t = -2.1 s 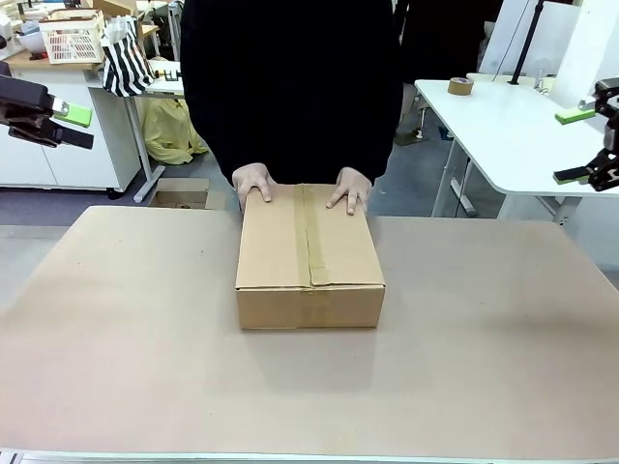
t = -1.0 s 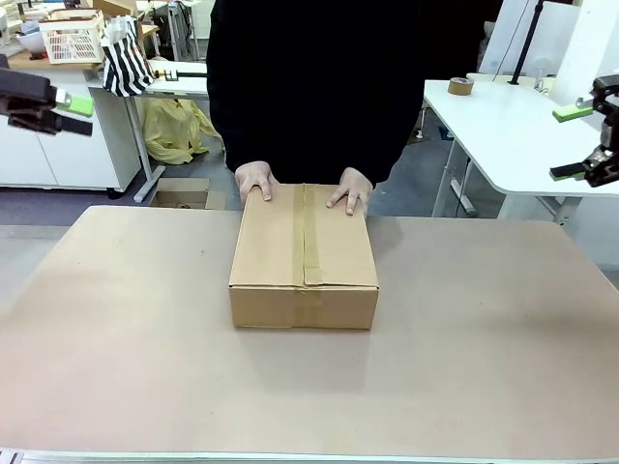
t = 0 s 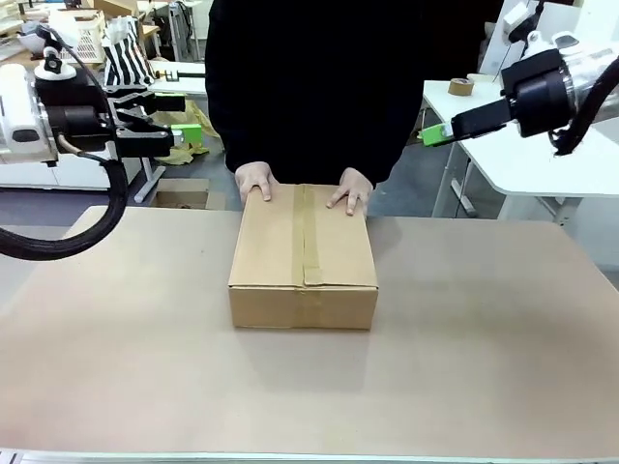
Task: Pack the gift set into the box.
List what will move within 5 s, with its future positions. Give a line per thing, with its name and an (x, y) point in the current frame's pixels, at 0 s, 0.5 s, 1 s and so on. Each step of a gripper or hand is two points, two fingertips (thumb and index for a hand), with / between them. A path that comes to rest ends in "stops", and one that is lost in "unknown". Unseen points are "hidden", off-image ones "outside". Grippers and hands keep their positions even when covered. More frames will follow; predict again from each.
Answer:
hand on the right: (328, 206)/(349, 214) (327, 206)/(349, 214) (327, 205)/(350, 213) (327, 205)/(350, 213) (327, 205)/(349, 213) (328, 206)/(349, 214) (328, 206)/(349, 214) (328, 206)/(349, 214) (329, 206)/(349, 214) (368, 159)/(376, 169) (436, 72)/(433, 82)
robot's left gripper: (202, 133)/(186, 101) (233, 268)/(245, 228) (244, 259)/(250, 221) (267, 273)/(277, 237) (277, 278)/(286, 247) (281, 285)/(288, 254) stops
robot's right gripper: (429, 143)/(421, 138) (345, 187)/(351, 203) (334, 205)/(341, 224) (317, 239)/(319, 261) (315, 238)/(315, 259) (326, 244)/(332, 268) stops

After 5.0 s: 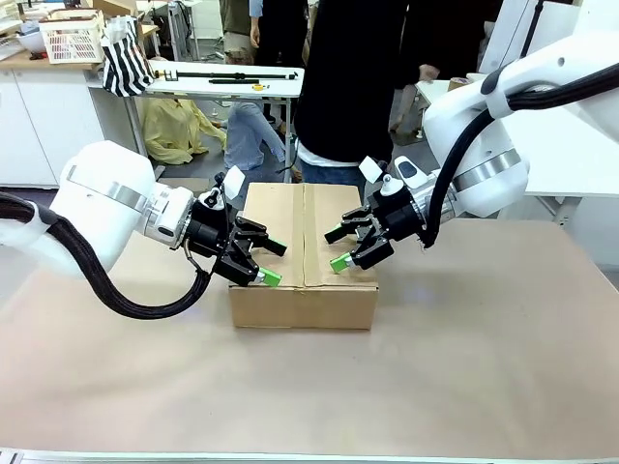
roll of brown packing tape: (460, 86) (460, 86) (401, 82) (341, 87) (328, 113) (327, 128) (309, 143) (306, 162) (311, 179) (314, 185) (312, 185)
hand on the left: outside outside outside (327, 76)/(343, 59) (320, 87)/(327, 80) (317, 97)/(323, 95) (301, 128)/(310, 134) (310, 204)/(313, 218) (310, 284)/(314, 296) (309, 304)/(310, 316) (309, 310)/(307, 324)
hand on the right: (436, 72)/(433, 82) (456, 81)/(466, 83) (397, 67)/(397, 88) (344, 67)/(352, 91) (331, 91)/(337, 100) (327, 98)/(337, 112) (305, 110)/(322, 132) (304, 140)/(313, 160) (312, 161)/(324, 178) (314, 170)/(327, 184) (314, 171)/(324, 184)

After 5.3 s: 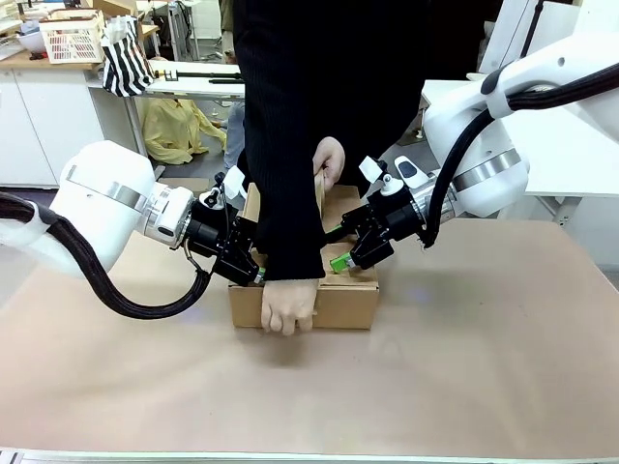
roll of brown packing tape: (310, 186) (307, 181) (305, 177) (305, 172) (305, 175) (305, 193) hidden hidden hidden hidden hidden
hand on the left: (309, 313)/(306, 330) (309, 235)/(309, 259) (309, 187)/(313, 214) (309, 184)/(316, 207) (309, 182)/(319, 205) (313, 181)/(316, 202) (311, 186)/(318, 201) (290, 167)/(294, 182) outside outside outside
hand on the right: (313, 171)/(322, 184) (307, 164)/(318, 179) (302, 159)/(316, 175) (301, 158)/(314, 171) (301, 165)/(314, 174) (309, 178)/(320, 188) outside outside outside outside outside
robot's left gripper: (281, 283)/(288, 253) (281, 283)/(288, 253) (281, 283)/(288, 253) (281, 283)/(288, 253) (281, 283)/(288, 253) (281, 283)/(288, 253) (281, 283)/(288, 253) (281, 283)/(288, 253) (281, 283)/(288, 253) (281, 283)/(288, 253) (266, 278)/(275, 256)

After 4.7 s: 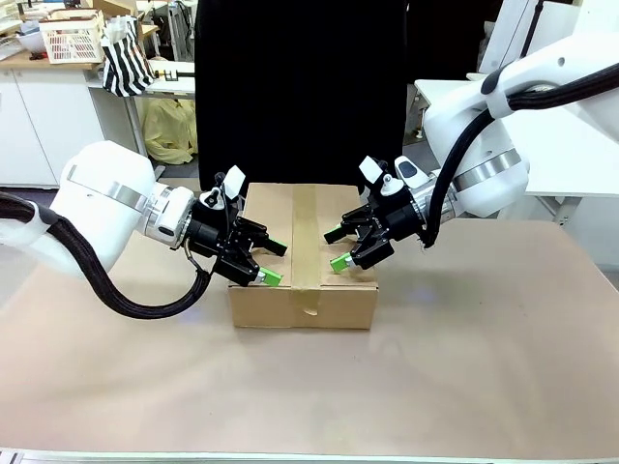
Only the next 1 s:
robot's left gripper: (282, 282)/(288, 253) (217, 282)/(232, 265) (106, 231)/(127, 242)
robot's right gripper: (325, 242)/(331, 266) (375, 245)/(385, 264) (520, 235)/(530, 230)

